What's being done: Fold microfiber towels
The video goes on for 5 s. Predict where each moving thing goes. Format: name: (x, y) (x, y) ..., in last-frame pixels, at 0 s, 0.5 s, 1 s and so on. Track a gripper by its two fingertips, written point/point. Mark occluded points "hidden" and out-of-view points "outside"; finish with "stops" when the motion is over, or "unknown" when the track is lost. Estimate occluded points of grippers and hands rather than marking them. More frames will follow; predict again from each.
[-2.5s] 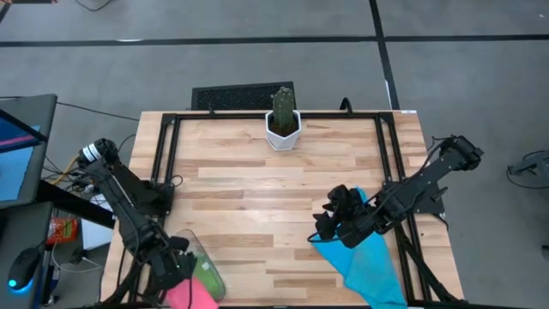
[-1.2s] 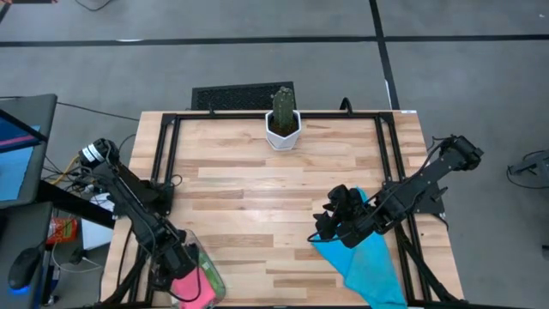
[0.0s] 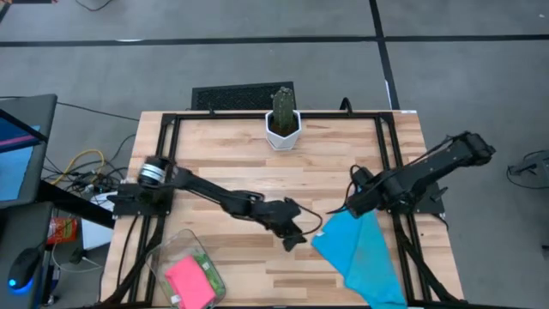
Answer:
blue microfiber towel: (364, 251) (364, 251) (362, 251) (359, 251) (338, 248) (296, 228) (265, 209) (262, 219) (263, 240) (265, 254) (271, 238)
robot's left gripper: (301, 233)/(305, 242) (315, 239)/(320, 249) (313, 237)/(318, 247) (310, 242)/(310, 242) (298, 236)/(298, 236) (262, 212)/(262, 212) (226, 189)/(226, 189) (217, 184)/(217, 184) (209, 220)/(209, 220) (217, 211)/(217, 211) (233, 182)/(233, 182)
robot's right gripper: (359, 199)/(371, 190) (360, 197)/(372, 190) (355, 195)/(366, 189) (355, 194)/(356, 194) (343, 195)/(343, 195) (325, 187)/(325, 187) (315, 197)/(315, 197) (306, 206)/(306, 206) (317, 243)/(317, 243) (307, 232)/(307, 232) (313, 191)/(313, 191)

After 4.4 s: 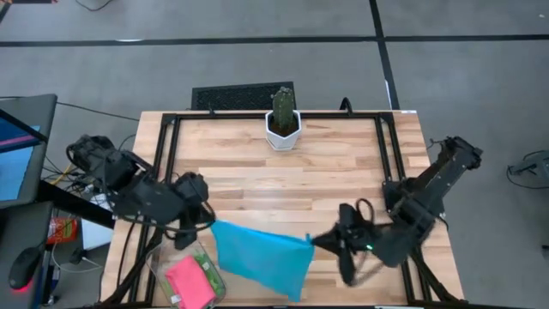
blue microfiber towel: (264, 257) (270, 241) (275, 226) (280, 214) (280, 218) stops
robot's left gripper: (214, 220)/(214, 220) (231, 190)/(231, 190) (241, 171)/(241, 171) (248, 172)/(248, 172) (251, 186)/(251, 186) (244, 200)/(244, 200) (242, 209)/(242, 209) (242, 219)/(242, 226) (256, 222)/(256, 232) (249, 221)/(250, 230) (248, 221)/(248, 230)
robot's right gripper: (311, 242)/(311, 242) (308, 199)/(308, 198) (316, 172)/(317, 171) (318, 184)/(319, 183) (314, 203)/(315, 203) (311, 221)/(312, 220) (307, 236)/(308, 233) (307, 248)/(311, 237) (305, 262)/(307, 249) (309, 257)/(310, 248) (316, 252)/(317, 249)

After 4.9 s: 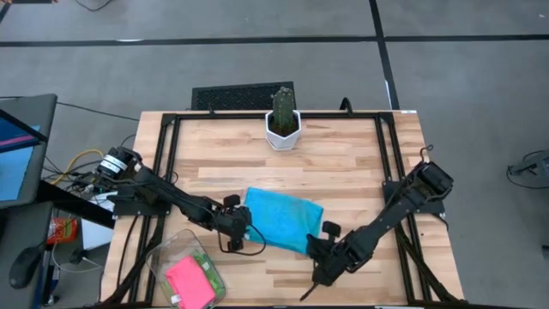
blue microfiber towel: (280, 221) (280, 221) (280, 221) (283, 220) (282, 221) (282, 221) (282, 221) (282, 221) (283, 219) (284, 215) (286, 210)
robot's left gripper: (248, 221)/(248, 229) (247, 224)/(247, 232) (247, 223)/(248, 231) (247, 221)/(247, 230) (247, 221)/(248, 230) (252, 222)/(253, 232) (262, 185)/(263, 193) (263, 188)/(263, 195) (261, 189)/(261, 193) stops
robot's right gripper: (314, 254)/(314, 252) (318, 234)/(320, 226) (314, 222)/(317, 213) (319, 221)/(319, 220) (327, 218)/(329, 209) (319, 219)/(324, 209) (322, 214)/(327, 203) (323, 210)/(329, 200) (325, 205)/(328, 201) (325, 203)/(325, 203) (325, 206)/(325, 206)

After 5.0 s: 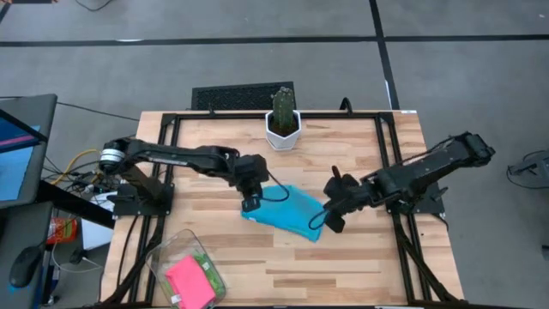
blue microfiber towel: (286, 210) (284, 227) (284, 231) (287, 219) stops
robot's left gripper: (260, 191)/(260, 191) (245, 227)/(245, 227) (257, 208)/(257, 208) (267, 188)/(267, 191) (274, 195)/(278, 207) (260, 223)/(262, 231) (255, 233)/(257, 240) (273, 188)/(273, 190) (271, 191)/(271, 191) (268, 195)/(268, 195) (268, 196)/(268, 196)
robot's right gripper: (325, 206)/(325, 206) (321, 252)/(321, 252) (326, 227)/(326, 226) (325, 206)/(327, 204) (311, 216)/(316, 207) (302, 241)/(304, 238) (305, 246)/(306, 243) (307, 209)/(308, 206) (311, 201)/(312, 200) (311, 202)/(312, 201) (322, 200)/(322, 200)

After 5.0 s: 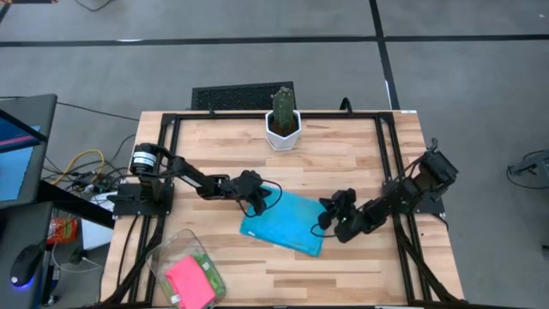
blue microfiber towel: (286, 220) (286, 222) (286, 224) (285, 228) (286, 230) (287, 230) (286, 230) (283, 224) (278, 218) (274, 215) (271, 215)
robot's left gripper: (268, 196)/(268, 196) (276, 189)/(276, 189) (276, 199)/(276, 199) (285, 195)/(285, 195) (298, 208)/(298, 208) (301, 211)/(301, 211) (303, 213)/(303, 213) (289, 214)/(289, 214) (279, 219)/(279, 219) (275, 227)/(275, 227) (274, 232)/(274, 232)
robot's right gripper: (322, 200)/(322, 200) (317, 202)/(317, 202) (320, 208)/(320, 207) (324, 209)/(327, 205) (326, 216)/(330, 209) (332, 216)/(333, 216) (320, 215)/(320, 214) (309, 204)/(309, 204) (293, 198)/(294, 198) (285, 192)/(286, 191) (280, 184)/(281, 184)

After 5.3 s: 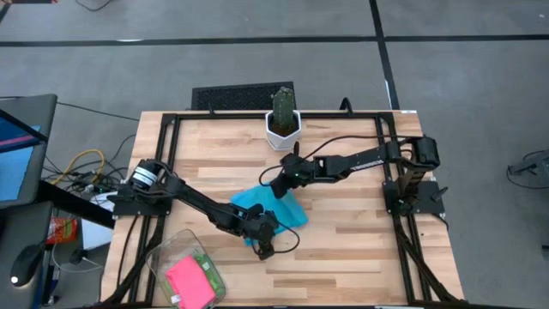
robot's left gripper: (274, 234)/(274, 234) (278, 237)/(278, 237) (272, 226)/(272, 226) (277, 231)/(277, 231) (277, 230)/(277, 230) (279, 230)/(279, 230) (279, 231)/(279, 231) (276, 219)/(276, 219) (251, 204)/(251, 204) (252, 219)/(252, 219) (254, 226)/(254, 226)
robot's right gripper: (274, 182)/(275, 182) (272, 180)/(273, 180) (272, 179)/(273, 178) (267, 180)/(268, 179) (266, 182)/(267, 182) (259, 192)/(260, 192) (252, 191)/(256, 189) (260, 189)/(265, 185) (282, 224)/(286, 217) (289, 229)/(293, 222) (290, 228)/(293, 223)

